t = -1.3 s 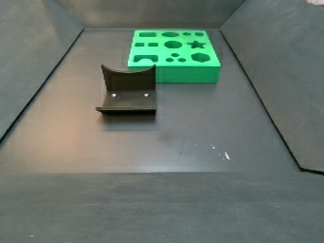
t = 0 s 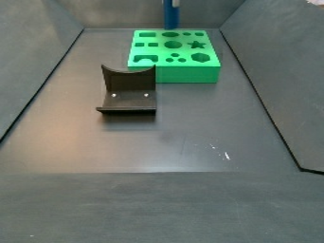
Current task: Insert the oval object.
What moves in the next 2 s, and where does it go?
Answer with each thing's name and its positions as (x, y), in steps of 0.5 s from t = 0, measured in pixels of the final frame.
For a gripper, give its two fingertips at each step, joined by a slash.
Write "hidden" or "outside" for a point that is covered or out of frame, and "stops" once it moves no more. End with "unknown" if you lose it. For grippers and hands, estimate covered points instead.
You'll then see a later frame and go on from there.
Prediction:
blue oval peg: (171, 8) (170, 11) (169, 15) (171, 16) (168, 30)
robot gripper: (176, 6)/(165, 4) (172, 10)/(167, 7) (168, 13)/(169, 10) (171, 16)/(171, 12) (166, 27)/(168, 23)

